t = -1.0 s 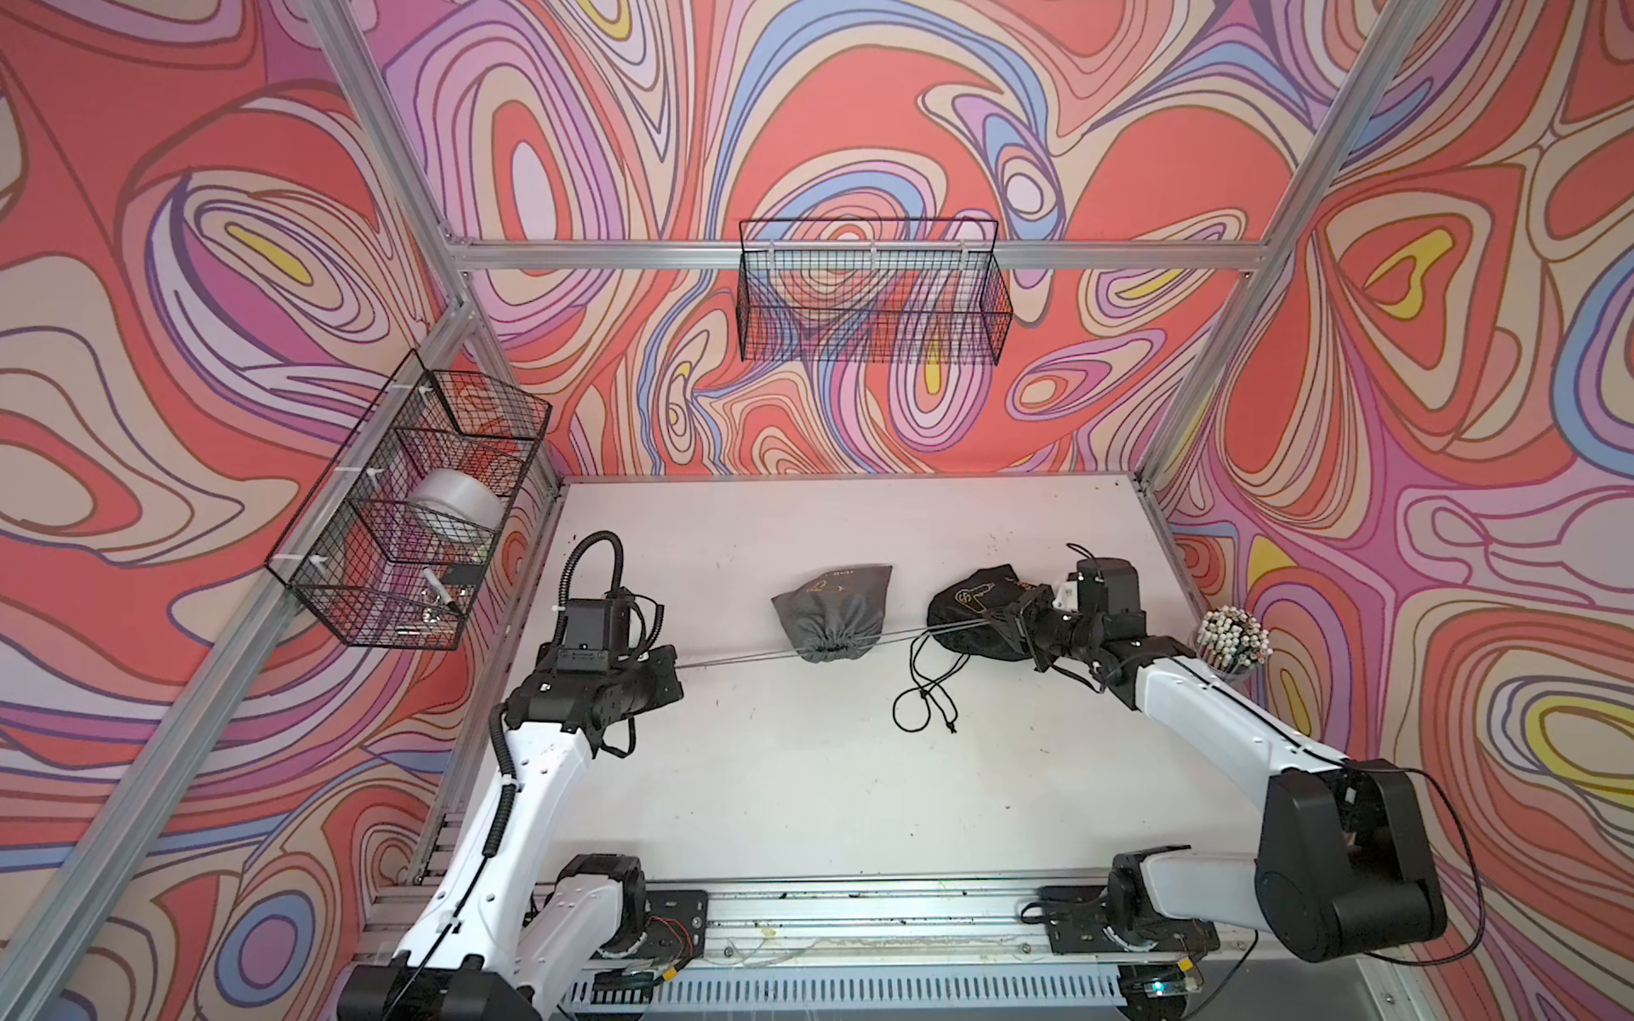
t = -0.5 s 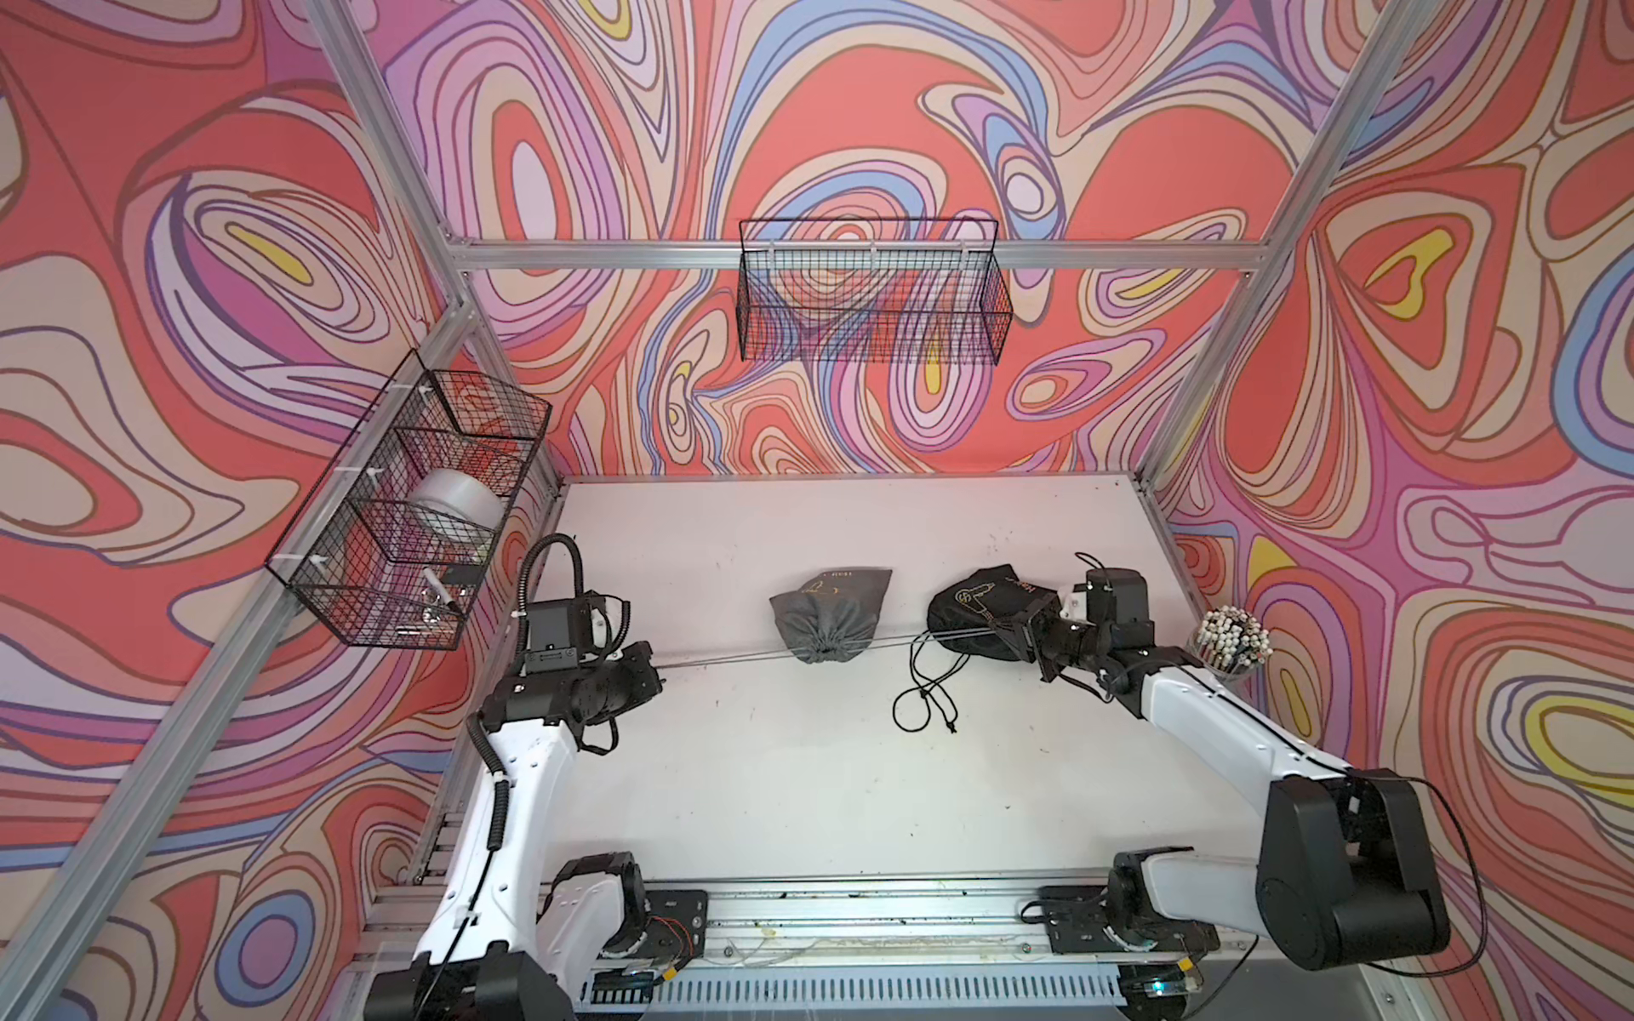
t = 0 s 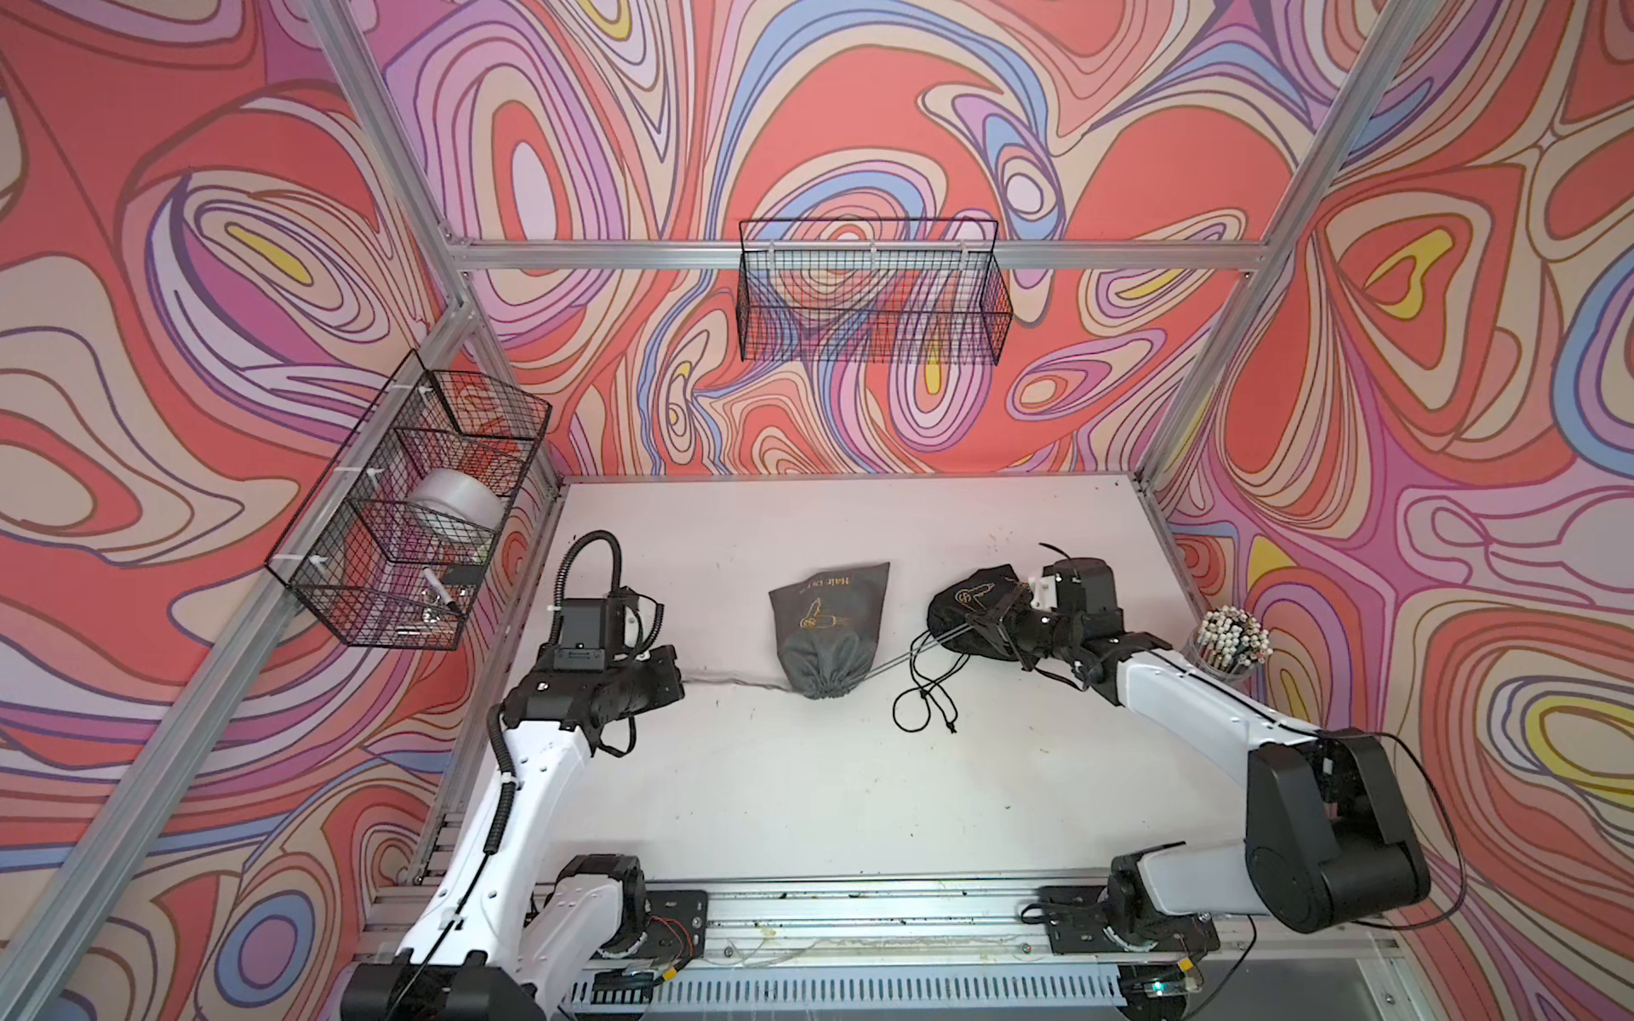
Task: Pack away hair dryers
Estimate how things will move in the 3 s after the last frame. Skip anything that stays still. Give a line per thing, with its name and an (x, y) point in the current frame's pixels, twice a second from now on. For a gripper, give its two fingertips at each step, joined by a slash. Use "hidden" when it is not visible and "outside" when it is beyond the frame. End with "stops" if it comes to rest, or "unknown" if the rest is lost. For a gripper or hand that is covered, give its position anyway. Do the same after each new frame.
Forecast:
robot's left gripper: (673, 675)/(677, 674) (662, 677)/(728, 673) (651, 673)/(718, 668) (641, 674)/(708, 668) (641, 637)/(704, 640) (622, 626)/(684, 621) (621, 619)/(683, 614)
robot's right gripper: (969, 618)/(970, 618) (936, 593)/(977, 616) (981, 585)/(1037, 586) (1021, 616)/(1085, 619) (1030, 596)/(1088, 600) stops

